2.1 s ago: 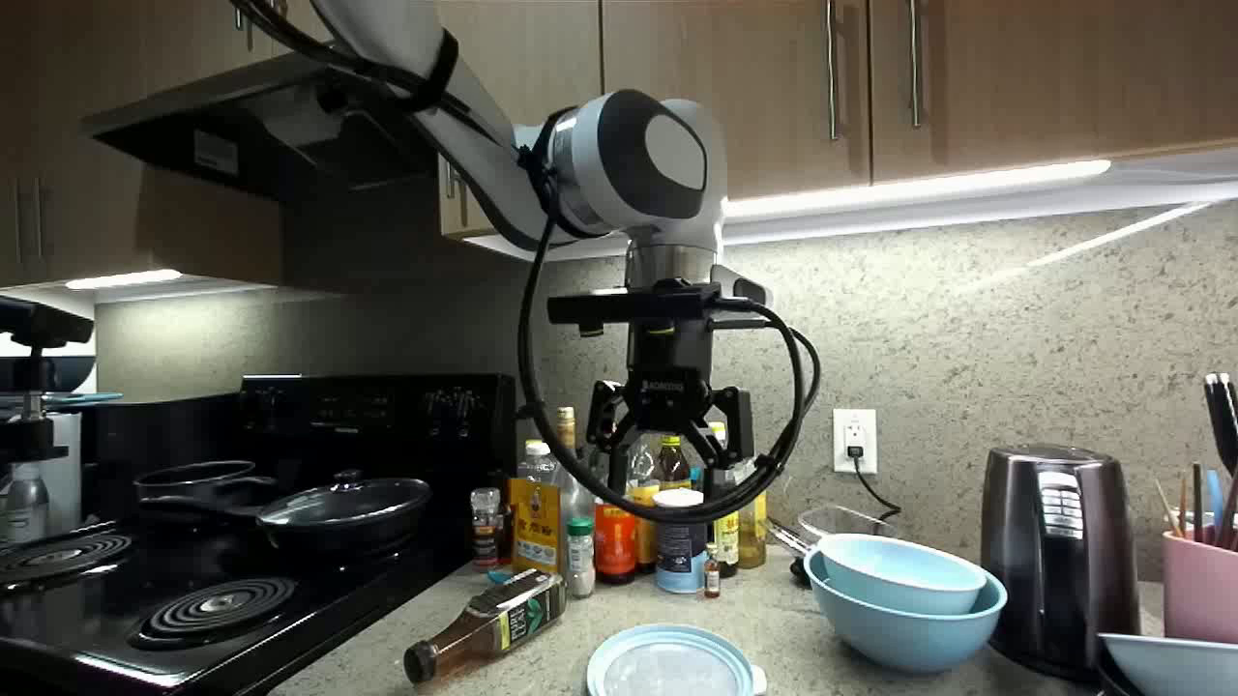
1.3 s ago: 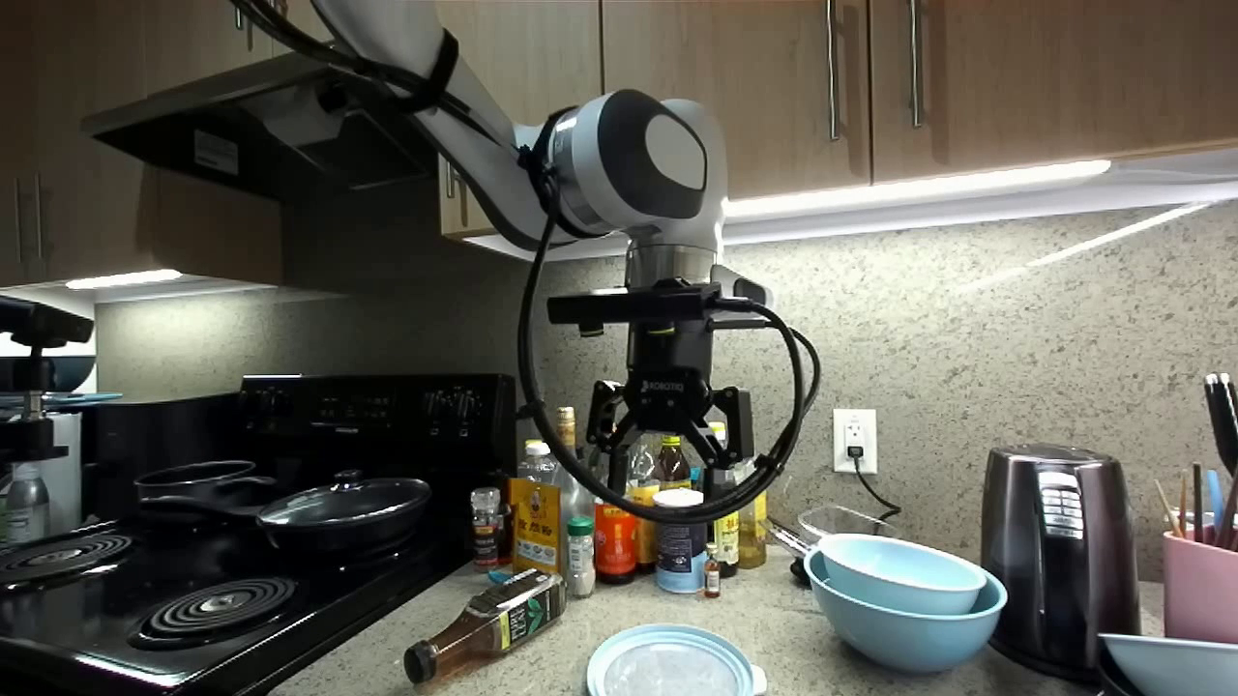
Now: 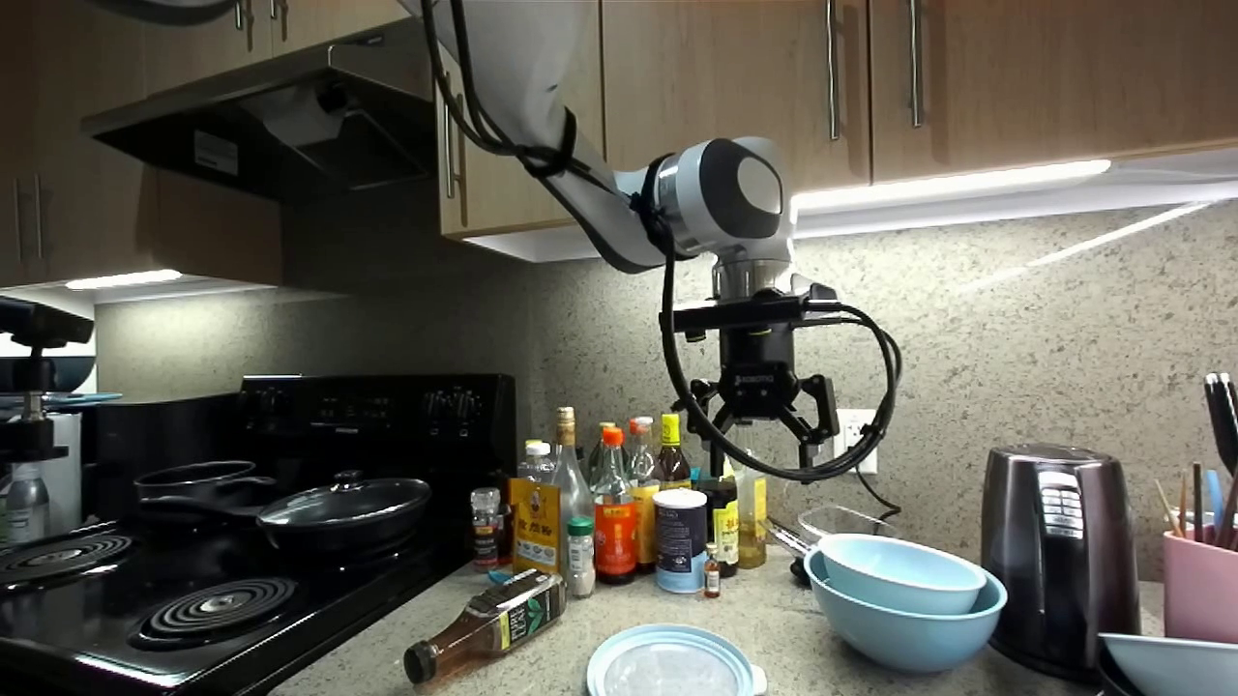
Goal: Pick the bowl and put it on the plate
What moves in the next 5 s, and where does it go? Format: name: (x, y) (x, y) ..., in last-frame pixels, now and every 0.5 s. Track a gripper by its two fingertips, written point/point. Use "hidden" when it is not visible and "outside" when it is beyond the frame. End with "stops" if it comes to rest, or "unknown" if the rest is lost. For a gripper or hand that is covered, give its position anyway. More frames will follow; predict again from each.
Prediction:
gripper: (804, 484)/(722, 478) (798, 482)/(725, 478) (822, 515)/(752, 509) (828, 520)/(758, 513) (831, 546)/(758, 537) (843, 564)/(768, 553) (868, 544)/(805, 538) (876, 546)/(815, 540) (874, 569)/(812, 561) (879, 563)/(814, 557) (885, 556)/(817, 554)

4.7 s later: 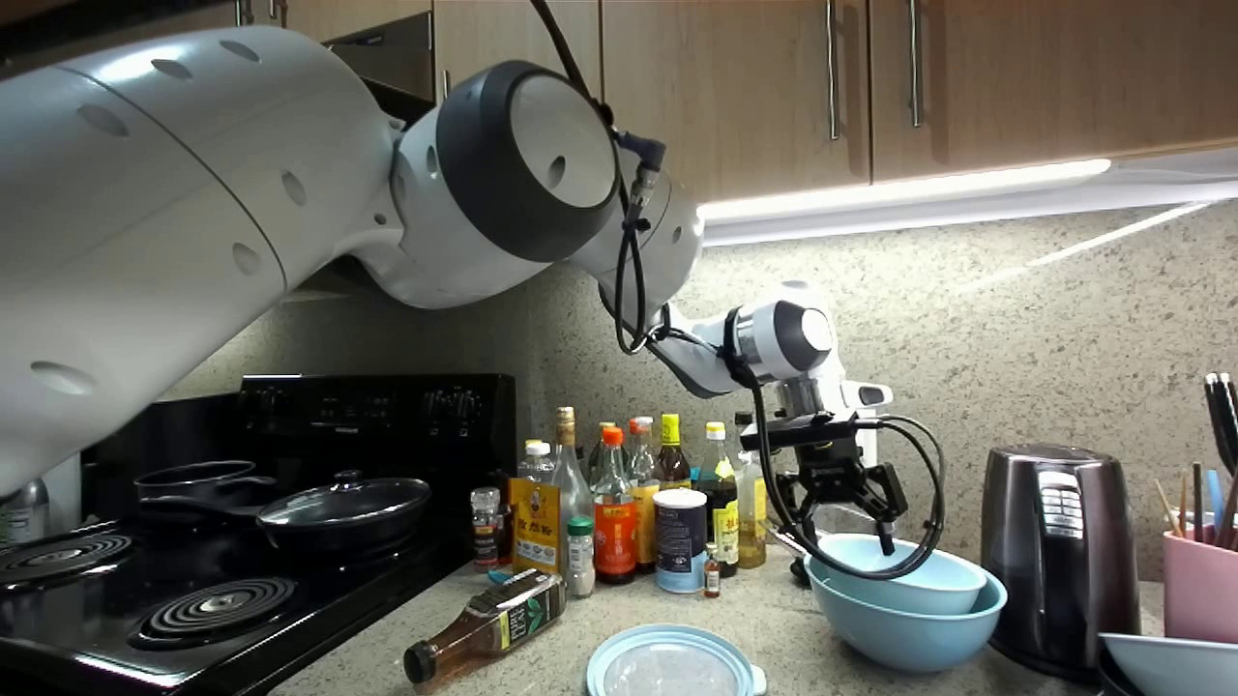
small light blue bowl: (900, 588) (900, 588) (901, 588) (911, 588) (920, 584) (923, 565) (913, 526) (878, 498) (832, 493) (790, 507) (755, 524)
large light blue bowl: (905, 611) (905, 611) (907, 611) (908, 611) (919, 617) (934, 628) stops
gripper: (886, 555)/(817, 553) (883, 560)/(814, 557) (877, 580)/(808, 575) (877, 592)/(828, 587) (857, 590)/(844, 588) (852, 549)/(848, 549) (852, 518)/(849, 518) (832, 493)/(830, 493) (795, 485)/(793, 485) (753, 492)/(751, 492) (716, 505)/(714, 505)

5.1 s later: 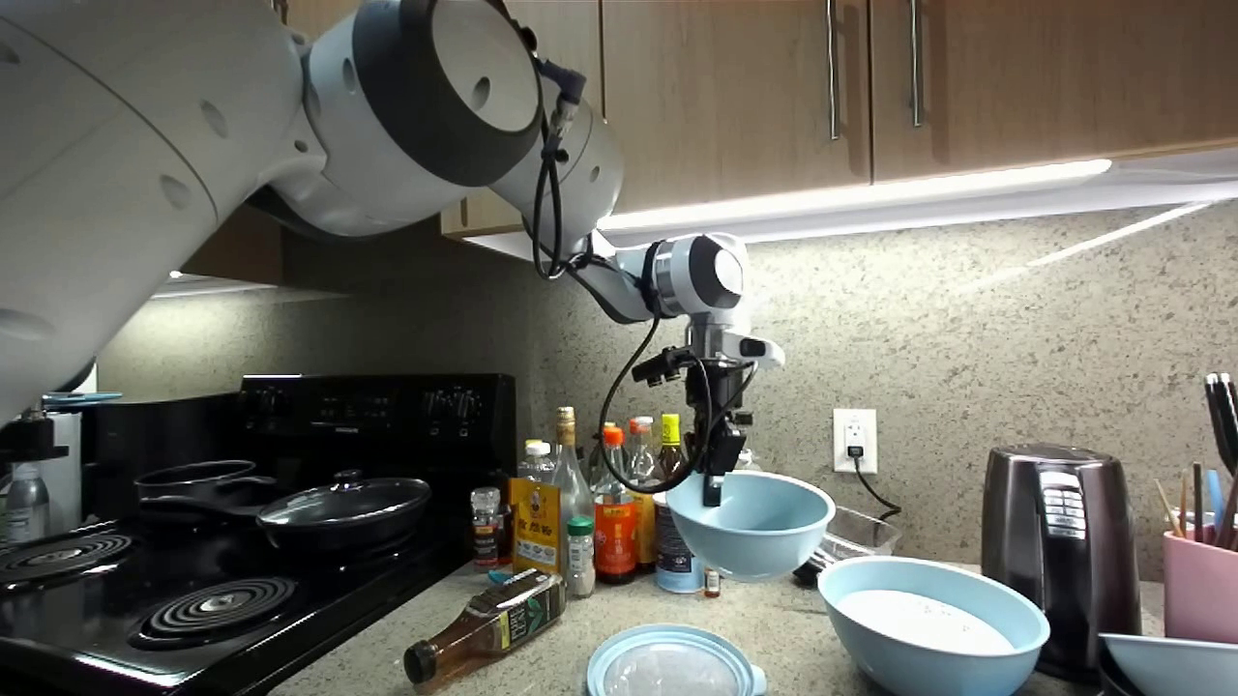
small light blue bowl: (750, 526) (729, 531) (710, 543) (701, 561) (684, 578) (666, 592) (656, 624) (671, 630) (681, 626) stops
clear plate with blue rim: (671, 673) (671, 673) (671, 673) (671, 673) (671, 673) (671, 673) (674, 672) (693, 668) (704, 663) stops
gripper: (712, 507)/(710, 506) (692, 511)/(690, 511) (674, 524)/(672, 524) (664, 541)/(662, 541) (645, 556)/(643, 556) (630, 568)/(629, 568) (618, 602)/(616, 602) (643, 604)/(641, 604) (658, 609)/(650, 605) (670, 612)/(652, 602) (693, 565)/(676, 555)

